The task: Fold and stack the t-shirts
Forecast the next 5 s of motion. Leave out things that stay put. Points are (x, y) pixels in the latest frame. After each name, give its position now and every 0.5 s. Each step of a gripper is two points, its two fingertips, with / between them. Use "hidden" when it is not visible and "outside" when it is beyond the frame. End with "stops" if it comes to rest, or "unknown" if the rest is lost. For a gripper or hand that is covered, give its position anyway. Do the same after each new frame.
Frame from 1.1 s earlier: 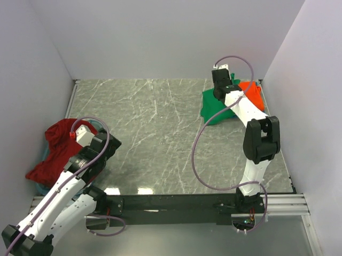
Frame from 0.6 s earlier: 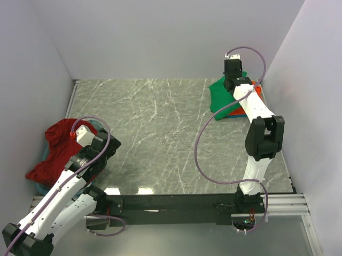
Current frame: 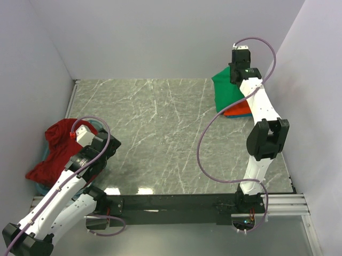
green t-shirt: (231, 89) (236, 89) (241, 95) (243, 95) stops
robot's right gripper: (238, 80)/(240, 80) (246, 81)/(248, 81) (250, 89)/(252, 89) (253, 88)/(257, 88) (255, 88)/(268, 93) (249, 77)/(263, 83) (244, 83)/(257, 89) (250, 86)/(261, 94) (248, 68)/(260, 77) (229, 104)/(243, 111) (226, 137)/(239, 144)

